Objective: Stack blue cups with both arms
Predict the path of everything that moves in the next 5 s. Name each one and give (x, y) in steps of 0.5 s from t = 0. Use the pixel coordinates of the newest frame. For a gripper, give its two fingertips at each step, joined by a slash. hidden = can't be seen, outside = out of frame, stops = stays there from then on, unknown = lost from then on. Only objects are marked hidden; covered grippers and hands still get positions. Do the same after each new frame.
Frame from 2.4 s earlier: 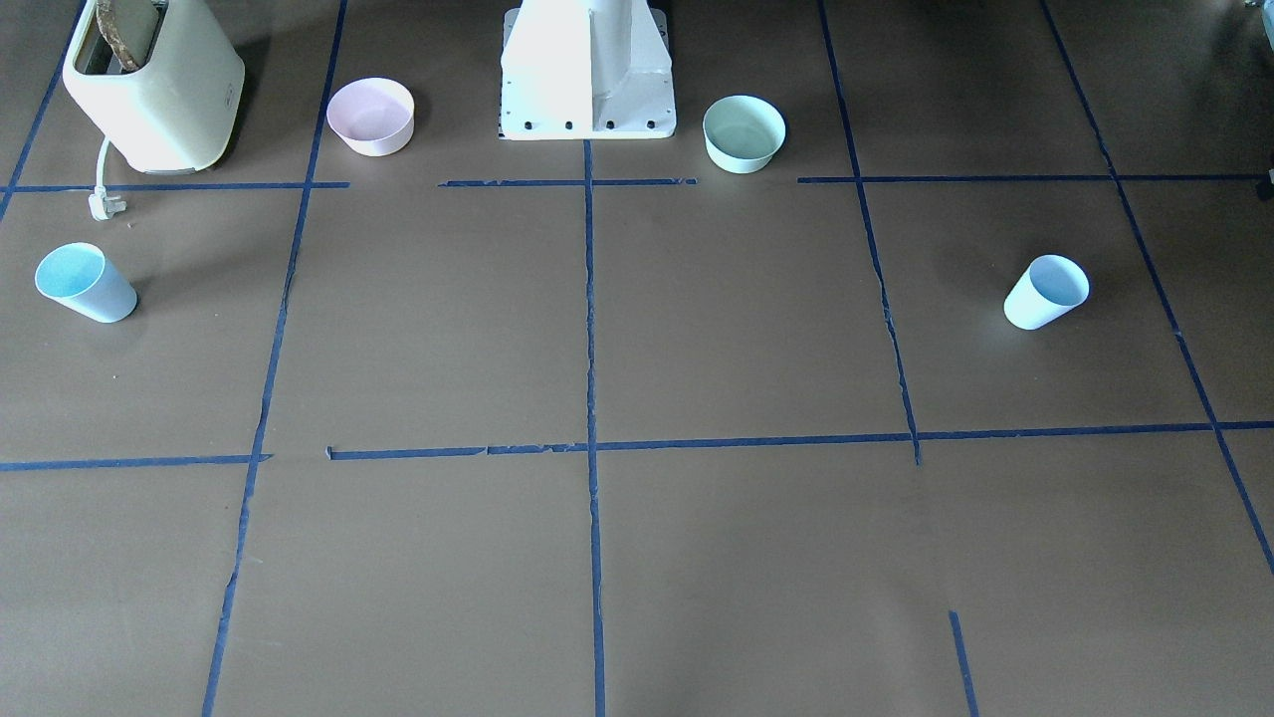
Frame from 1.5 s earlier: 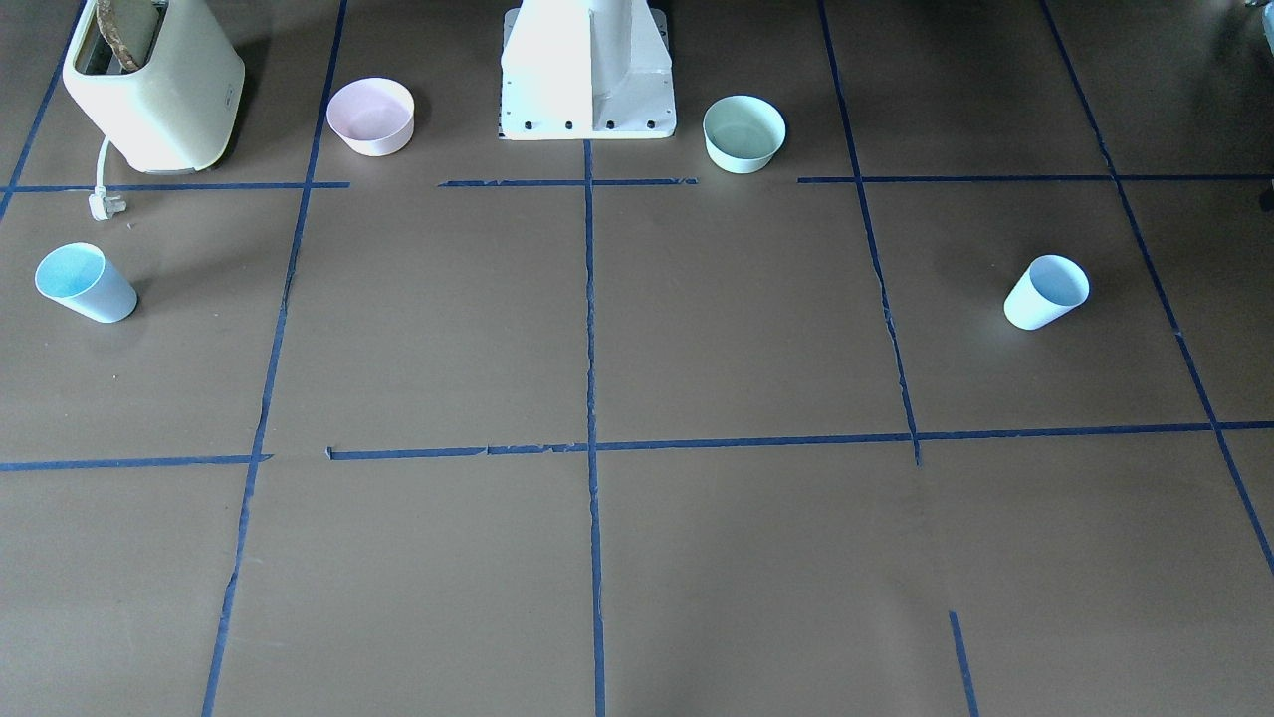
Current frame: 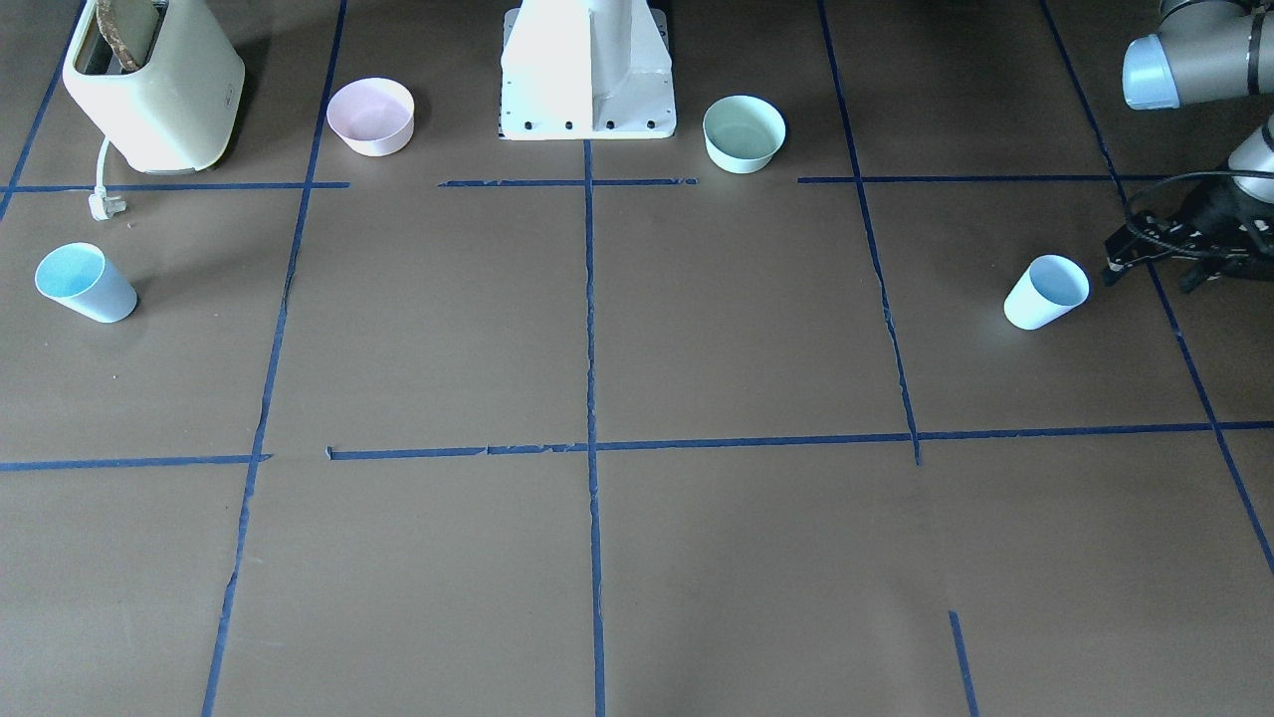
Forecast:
light blue cup: (1045, 291) (1045, 291) (1024, 292) (962, 295) (900, 298) (807, 300) (689, 301) (581, 303) stops
robot's left gripper: (1167, 290)/(1097, 284) (1132, 283)/(1065, 279) (1111, 287)/(1057, 286) (1059, 292)/(1055, 292) (985, 299)/(982, 299) (780, 304)/(778, 304) (627, 306)/(624, 306) (610, 304)/(598, 305) (683, 280)/(611, 279) (940, 298)/(860, 284) (1259, 276)/(1174, 256)

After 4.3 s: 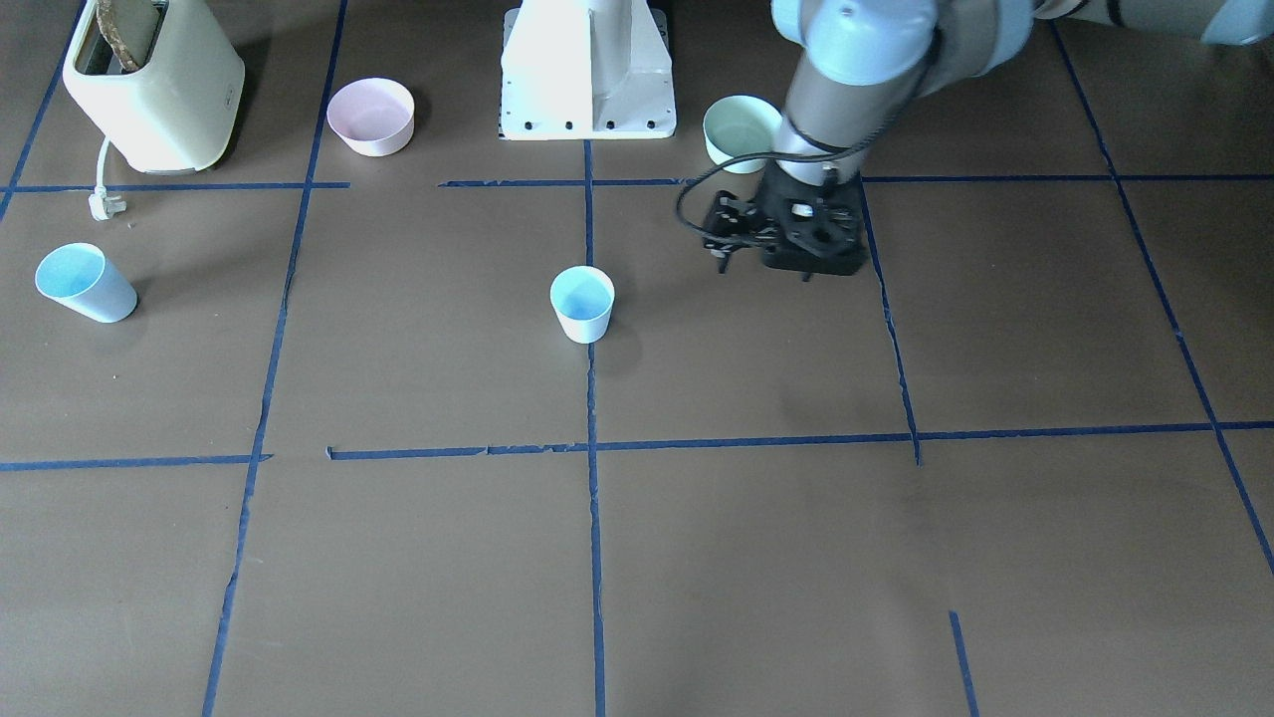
light blue cup: (86, 283) (86, 283) (86, 283) (86, 283) (86, 283) (86, 283) (94, 277) (105, 270) (235, 272) (395, 276) (516, 281)
robot's left gripper: (812, 282)/(736, 273) (1150, 302)/(1065, 282) outside/(1248, 200) outside stops
robot's right gripper: outside outside outside outside (27, 284)/outside (76, 300)/(9, 306) (95, 303)/(43, 309) (91, 299)/(89, 299) (172, 304)/(169, 304) (410, 297)/(407, 296) (552, 276)/(550, 275)

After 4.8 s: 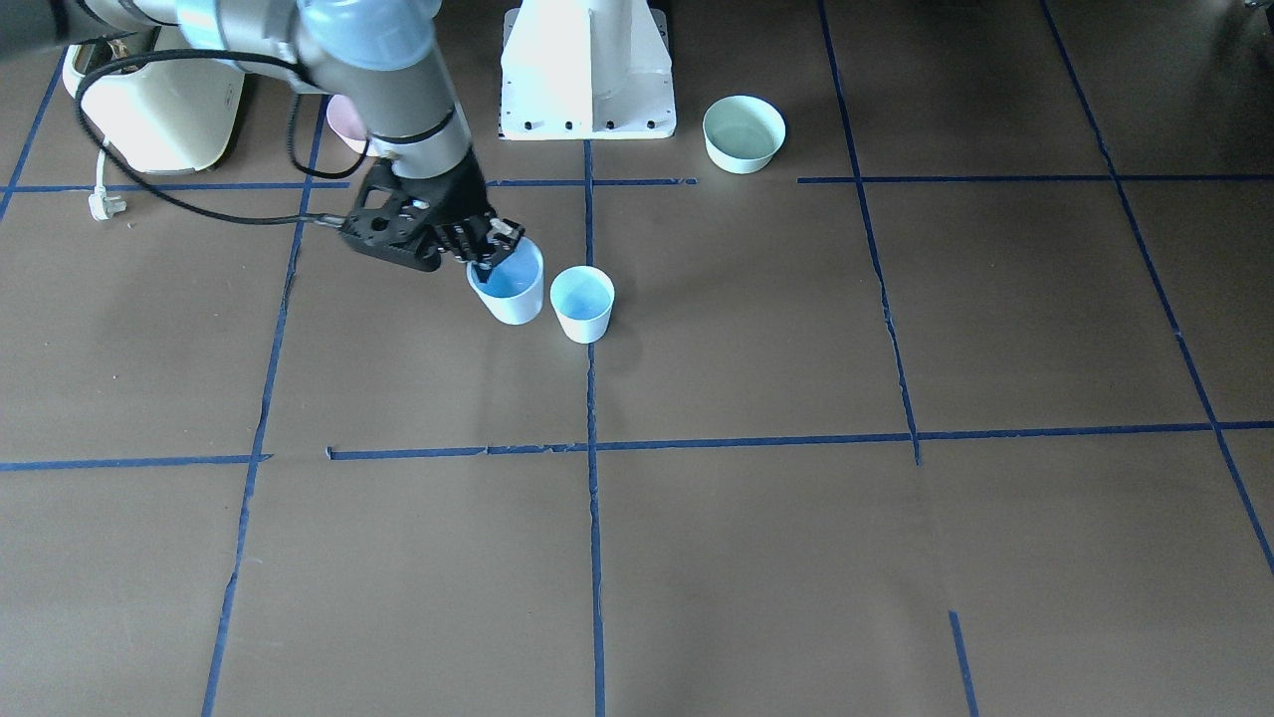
light blue cup: (506, 279) (540, 287) (574, 295) stops
robot's right gripper: (536, 280)/(533, 279) (559, 272)/(556, 271) (572, 270)/(545, 261) (505, 304)/(431, 291) (187, 360)/(98, 367) outside outside stops

